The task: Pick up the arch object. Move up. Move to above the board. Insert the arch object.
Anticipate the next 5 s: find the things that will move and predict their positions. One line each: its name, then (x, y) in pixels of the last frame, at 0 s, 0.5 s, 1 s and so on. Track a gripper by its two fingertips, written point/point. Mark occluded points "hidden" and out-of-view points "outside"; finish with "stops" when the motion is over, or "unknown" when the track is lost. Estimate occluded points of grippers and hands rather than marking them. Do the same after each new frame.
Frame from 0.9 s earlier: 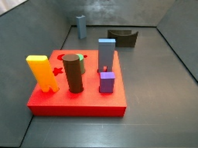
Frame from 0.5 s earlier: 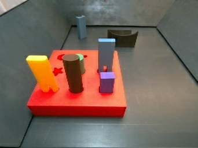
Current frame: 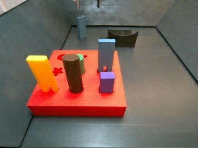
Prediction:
blue-gray arch block: (81, 27) (81, 27) (81, 27) (81, 27) (80, 28) (80, 28) (80, 26) (80, 20) (78, 9) (76, 1) hidden
gripper: (98, 9)/(80, 10) (89, 15)/(73, 17) (89, 19)/(75, 22) (90, 23)/(76, 26) (84, 24)/(76, 26) (82, 25)/(75, 26) (83, 24)/(76, 26) (82, 16)/(76, 18) (81, 7)/(74, 8) outside outside

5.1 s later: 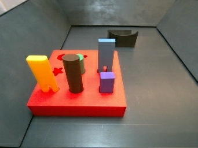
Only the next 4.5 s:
blue-gray arch block: hidden hidden hidden hidden hidden hidden (107, 7) (106, 21) (106, 33) (107, 43)
gripper: outside outside outside outside outside outside outside (112, 18)/(98, 17) (112, 35)/(100, 34) (112, 41)/(101, 40)

